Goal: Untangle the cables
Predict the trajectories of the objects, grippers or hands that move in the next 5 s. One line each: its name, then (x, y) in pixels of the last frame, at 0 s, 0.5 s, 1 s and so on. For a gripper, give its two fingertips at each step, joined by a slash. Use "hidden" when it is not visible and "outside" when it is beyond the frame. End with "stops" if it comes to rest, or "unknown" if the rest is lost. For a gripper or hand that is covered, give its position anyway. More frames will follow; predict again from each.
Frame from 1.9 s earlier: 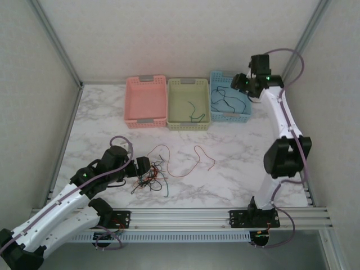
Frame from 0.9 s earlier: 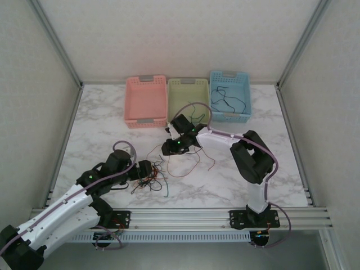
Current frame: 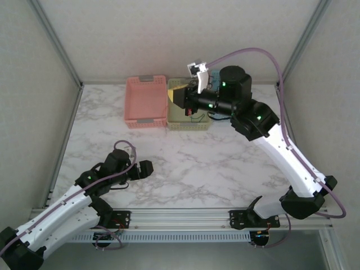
long orange cable: (168, 110) (163, 140) (159, 146) (156, 152) (158, 156) (161, 161) (163, 164) (168, 164) (173, 164) (175, 158) (191, 135)
long black cable: hidden (160, 145) (163, 147) (165, 150) (169, 153) (173, 157) (174, 154) (174, 152) (175, 154) (174, 155) (164, 148)
black cable: hidden (159, 144) (163, 147) (168, 151) (171, 154) (175, 158) (176, 153) (176, 151) (177, 153) (175, 155) (169, 147)
black cable: hidden (161, 147) (164, 150) (166, 152) (170, 155) (174, 159) (174, 156) (173, 155) (175, 158) (174, 159) (164, 152)
dark green cable: hidden (168, 152) (169, 153) (170, 154) (173, 156) (176, 159) (174, 158) (173, 159) (177, 164) (177, 164) (163, 154)
short orange cable: hidden (162, 147) (164, 149) (166, 151) (169, 154) (173, 158) (174, 155) (175, 153) (176, 156) (176, 156) (168, 148)
robot's left gripper: (134, 167)/(149, 164) (140, 153)/(156, 152) (132, 161)/(148, 158) (122, 144)/(140, 140) (136, 135)/(154, 136) (147, 149)/(162, 151) (155, 151)/(170, 153) (160, 153)/(174, 154) (166, 154)/(173, 154) (165, 155)/(165, 155) (139, 150)/(139, 150)
robot's right gripper: (169, 92)/(169, 92) (164, 102)/(164, 102) (165, 120)/(165, 120) (164, 124)/(164, 124) (167, 134)/(167, 133) (168, 133)/(168, 133) (170, 131)/(170, 131) (169, 132)/(169, 132) (168, 134)/(168, 134) (181, 125)/(181, 125) (232, 106)/(232, 106)

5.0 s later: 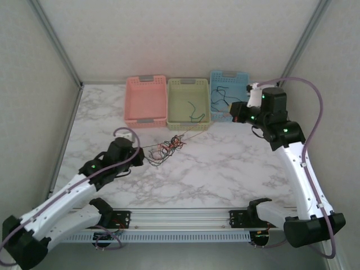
long orange cable: (191, 135) (224, 140) (230, 142) (235, 144) (231, 136) (213, 112) (194, 88) (173, 74) (156, 74) (148, 89) (146, 100)
long black cable: (164, 148) (172, 150) (152, 150) (133, 150) (118, 154) (109, 164) (101, 174) (99, 177) stops
black cable: (169, 147) (194, 148) (182, 150) (170, 152) (151, 158) (122, 171) (93, 183) (83, 188) stops
black cable: (164, 152) (191, 151) (179, 152) (167, 153) (149, 159) (121, 171) (93, 183) (83, 188) stops
dark green cable: (163, 154) (195, 151) (184, 153) (174, 156) (155, 162) (124, 174) (93, 185) (81, 190) stops
short orange cable: (168, 148) (198, 149) (187, 151) (176, 153) (157, 159) (125, 173) (94, 187) (82, 192) stops
robot's left gripper: (139, 150)/(139, 150) (114, 152)/(114, 152) (110, 153)/(110, 153) (78, 143)/(78, 143) (42, 149)/(42, 149) (81, 144)/(81, 144) (96, 144)/(96, 144) (107, 148)/(107, 148) stops
robot's right gripper: (231, 106)/(232, 106) (257, 109)/(257, 109) (254, 109)/(254, 109) (273, 113)/(273, 113) (273, 126)/(273, 126) (251, 107)/(251, 107) (218, 52)/(218, 52) (180, 19)/(180, 19) (159, 32)/(159, 32) (151, 49)/(151, 49) (146, 84)/(153, 87)

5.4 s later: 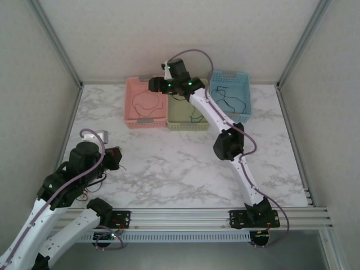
long black cable: (102, 176) (118, 163) (135, 154) (140, 150) (140, 150) (157, 147) (159, 130) (160, 123) (158, 121) stops
black cable: (83, 188) (107, 178) (126, 175) (132, 174) (133, 174) (159, 160) (162, 143) (166, 137) (161, 138) stops
black cable: (83, 188) (104, 177) (120, 171) (125, 172) (127, 172) (153, 164) (160, 146) (168, 143) (161, 149) (160, 152) (162, 154)
dark green cable: (82, 190) (104, 182) (120, 179) (125, 178) (127, 177) (155, 167) (162, 148) (169, 145) (166, 151) (169, 151) (169, 148)
short orange cable: (82, 192) (105, 182) (124, 174) (131, 172) (133, 172) (161, 160) (168, 146) (168, 144) (162, 146) stops
robot's left gripper: (116, 149)/(116, 149) (135, 132)/(135, 132) (144, 119)/(144, 119) (141, 117)/(141, 117) (137, 118)/(137, 118) (116, 128)/(134, 126) (133, 144)/(146, 143) (141, 145)/(152, 145) (145, 140)/(157, 143) (148, 142)/(159, 145) (152, 137)/(159, 139)
robot's right gripper: (150, 85)/(160, 86) (173, 106)/(181, 102) (158, 139)/(163, 132) (136, 151)/(139, 143) (138, 147)/(138, 147) (149, 124)/(149, 124) (157, 103)/(157, 102) (154, 98)/(154, 98) (153, 97)/(154, 97) (152, 99)/(152, 99) (151, 100)/(151, 100)

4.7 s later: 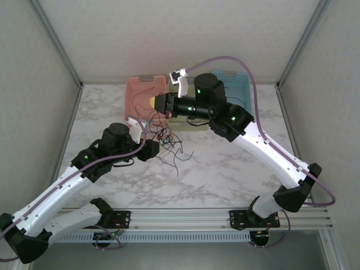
long black cable: (159, 121) (157, 122) (162, 120) (181, 111) (198, 103) (210, 100) (250, 89) (246, 90) (236, 86) (225, 81) (226, 75)
black cable: (164, 138) (161, 139) (162, 139) (154, 141) (151, 141) (154, 140) (141, 143) stops
black cable: (164, 151) (161, 154) (161, 154) (153, 156) (150, 158) (151, 159) (142, 162) (141, 160) stops
dark green cable: (172, 148) (168, 147) (167, 146) (158, 148) (155, 149) (159, 151) (146, 154) (134, 167) (132, 170) stops
short orange cable: (165, 145) (159, 148) (160, 148) (152, 150) (150, 148) (156, 146) (140, 148) (135, 163) (134, 167) stops
robot's left gripper: (150, 140)/(158, 142) (154, 137)/(159, 139) (154, 139)/(154, 139) (143, 143)/(143, 143) (139, 144)/(139, 144) (139, 145)/(139, 145) (133, 145)/(133, 145) (130, 146)/(130, 146) stops
robot's right gripper: (151, 100)/(151, 100) (151, 100)/(151, 100) (155, 97)/(155, 97) (204, 69)/(204, 69) (235, 65)/(235, 65) (257, 62)/(257, 62) (282, 58)/(283, 58) (273, 58)/(273, 58) (258, 51)/(259, 51) (254, 29)/(254, 29) (246, 29)/(246, 29)

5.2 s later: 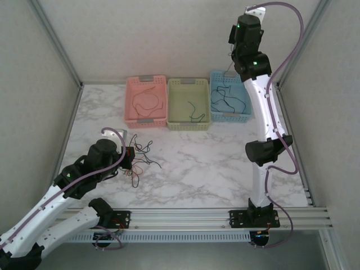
long black cable: (229, 72) (227, 82) (220, 92) (226, 94) (229, 97) stops
black cable: (141, 145) (141, 145) (141, 145) (141, 145) (141, 145) (143, 145) (148, 148) (148, 149) (150, 146) (162, 127) (197, 106)
robot's left gripper: (130, 147)/(130, 147) (130, 147)/(130, 147) (130, 147)/(130, 147) (130, 147)/(130, 147) (130, 147)/(130, 147) (131, 148)/(132, 148) (135, 149)/(135, 149) (137, 151)/(137, 151) (137, 152)/(137, 152) (121, 145)/(138, 149) (124, 146)/(143, 148)
robot's right gripper: (249, 24)/(249, 24) (244, 38)/(244, 38) (242, 65)/(243, 65) (250, 78)/(251, 78) (246, 89)/(248, 90) (228, 83)/(239, 88) (173, 127)/(181, 120) (160, 154)/(163, 143) (157, 151)/(157, 151) (176, 126)/(176, 126) (205, 99)/(205, 99)

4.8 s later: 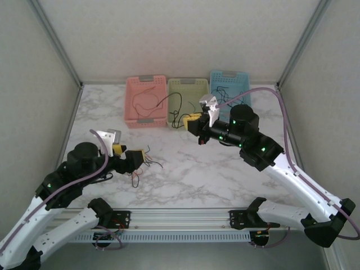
black cable: (176, 111) (228, 98) (226, 100) stops
black cable: (143, 160) (143, 160) (143, 160) (143, 160) (143, 160) (140, 155) (133, 133) (117, 132) (110, 140) (107, 142) (107, 142)
robot's left gripper: (123, 146)/(141, 149) (122, 148)/(140, 149) (115, 150)/(136, 147) (125, 162)/(141, 153) (136, 158)/(142, 154) (136, 150)/(136, 150) (131, 132)/(131, 132) (111, 130)/(111, 130) (103, 138)/(103, 138) (103, 141)/(103, 141) (102, 142)/(102, 142)
robot's right gripper: (184, 118)/(184, 118) (232, 95)/(233, 95) (229, 87)/(241, 91) (219, 95)/(230, 98) (217, 108)/(229, 110) (218, 109)/(229, 112) (195, 125)/(203, 124) (155, 158)/(160, 153) (134, 163)/(140, 154) (134, 164)/(139, 157) (139, 154)/(139, 154)

